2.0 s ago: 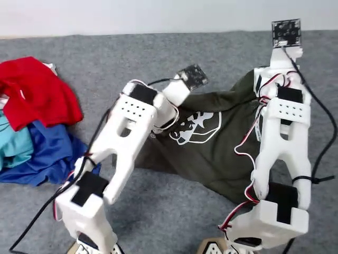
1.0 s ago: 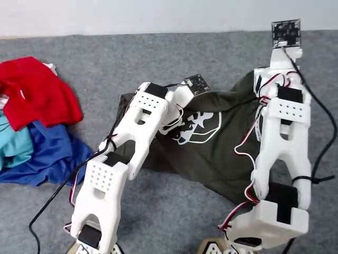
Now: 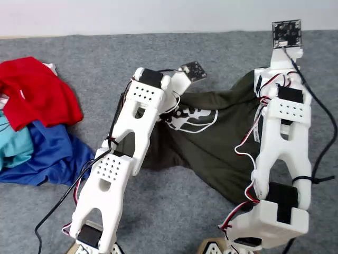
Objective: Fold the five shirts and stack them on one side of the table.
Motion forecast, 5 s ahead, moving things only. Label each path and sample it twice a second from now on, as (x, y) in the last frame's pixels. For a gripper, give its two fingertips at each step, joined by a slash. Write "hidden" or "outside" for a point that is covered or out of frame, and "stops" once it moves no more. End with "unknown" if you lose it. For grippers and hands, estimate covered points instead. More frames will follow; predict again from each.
dark green T-shirt: (211, 138) (211, 138) (210, 137) (210, 137) (206, 128) (202, 113) (195, 135) (188, 158) (190, 159) (208, 120) (204, 127)
left gripper: (160, 117)/(157, 115) (158, 118)/(155, 116) (149, 113)/(146, 111) (146, 108)/(143, 106) (121, 65)/(118, 63) (85, 27)/(81, 25) (49, 41)/(47, 41) (14, 55)/(13, 57) (10, 54)/(8, 56) (57, 33)/(52, 34) (98, 57)/(94, 55)
right gripper: (265, 77)/(269, 77) (265, 77)/(269, 77) (265, 77)/(269, 77) (265, 77)/(269, 77) (271, 71)/(275, 71) (292, 37)/(297, 37) outside outside outside outside (294, 67)/(299, 67)

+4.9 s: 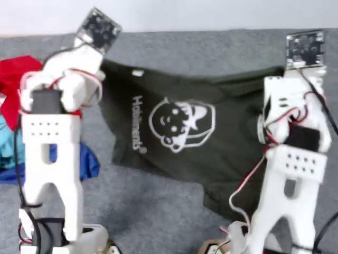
dark green T-shirt: (203, 130) (207, 117) (211, 104) (207, 99) (194, 119) (191, 125) (199, 130) (206, 133) (203, 139) (201, 146) (201, 152)
left gripper: (96, 62)/(92, 60) (105, 36)/(101, 34) (114, 10)/(109, 8) (78, 3)/(72, 2) (23, 40)/(21, 40) (10, 49)/(6, 49) (62, 73)/(57, 72) (112, 93)/(109, 91) (114, 91)/(110, 89) (110, 110)/(106, 108) (105, 132)/(101, 130)
right gripper: (292, 71)/(297, 71) (304, 53)/(309, 53) (316, 34)/(321, 34) outside outside outside (298, 71)/(304, 71) (288, 69)/(293, 69) (275, 83)/(279, 83) (259, 110)/(264, 110) (253, 156)/(258, 156)

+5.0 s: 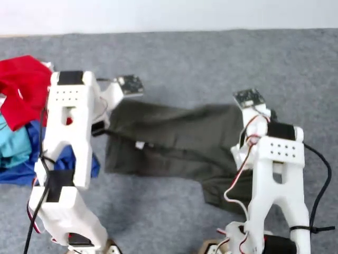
left gripper: (105, 132)/(101, 130) (104, 138)/(100, 137) (103, 145)/(100, 143) (103, 151)/(100, 149) (104, 157)/(101, 155) (105, 160)/(101, 158) (110, 157)/(98, 156) (121, 156)/(105, 154) (121, 157)/(113, 155) (120, 160)/(112, 158) (119, 164)/(111, 162)
right gripper: (253, 156)/(258, 156) (253, 167)/(257, 167) (253, 178)/(257, 178) (254, 186)/(258, 187) (253, 193)/(258, 194) (252, 193)/(260, 195) (264, 172)/(276, 175) (277, 175)/(289, 178) stops

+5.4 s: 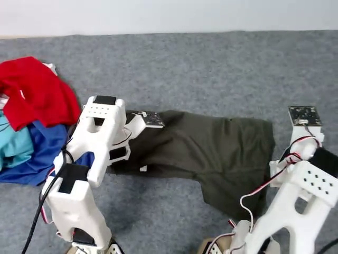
left gripper: (118, 167)/(110, 165) (118, 146)/(107, 142) (118, 125)/(105, 119) (118, 119)/(105, 113) (117, 116)/(106, 110) (131, 115)/(119, 110) (130, 117)/(122, 113) (125, 112)/(120, 109) (126, 108)/(121, 105) (129, 120)/(121, 117) (131, 136)/(124, 133)
right gripper: (277, 175)/(289, 178) (270, 159)/(282, 162) (262, 143)/(276, 145) (256, 142)/(269, 144) (250, 145)/(263, 147) (251, 139)/(264, 142) (249, 143)/(260, 145) (248, 146)/(258, 148) (248, 146)/(258, 148) (248, 147)/(258, 149) (248, 150)/(258, 152)

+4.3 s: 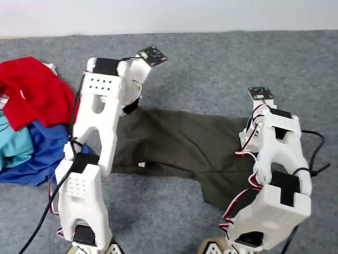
left gripper: (128, 114)/(120, 110) (131, 130)/(123, 126) (133, 146)/(125, 143) (134, 152)/(126, 149) (135, 144)/(126, 140) (133, 134)/(123, 129) (99, 130)/(89, 126) (77, 151)/(67, 150) (72, 155)/(62, 155) (71, 151)/(61, 151) (71, 151)/(61, 151)
right gripper: (248, 146)/(258, 148) (248, 149)/(258, 151) (248, 152)/(259, 154) (249, 153)/(259, 156) (249, 155)/(260, 157) (252, 169)/(263, 171) (248, 202)/(260, 201) (227, 211)/(238, 203) (214, 208)/(223, 199) (210, 204)/(217, 196) (210, 201)/(214, 197)

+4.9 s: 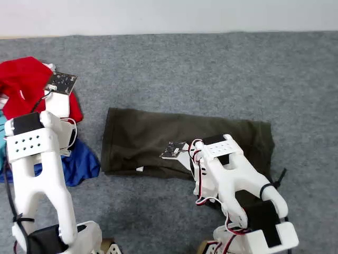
dark green T-shirt: (196, 157) (196, 157) (196, 157) (196, 157) (196, 157) (196, 157) (196, 157) (196, 157) (196, 157) (195, 156) (191, 152)
left gripper: (71, 151)/(61, 151) (71, 151)/(61, 151) (71, 151)/(61, 151) (74, 151)/(64, 151) (80, 151)/(70, 149) stops
right gripper: (210, 202)/(214, 198) (211, 197)/(215, 193) (212, 191)/(216, 187) (214, 194)/(219, 188) (216, 202)/(224, 194) (225, 205)/(234, 196) (235, 210)/(244, 202) (240, 219)/(248, 211) (240, 218)/(244, 214) (242, 208)/(246, 205) (245, 187)/(248, 184)

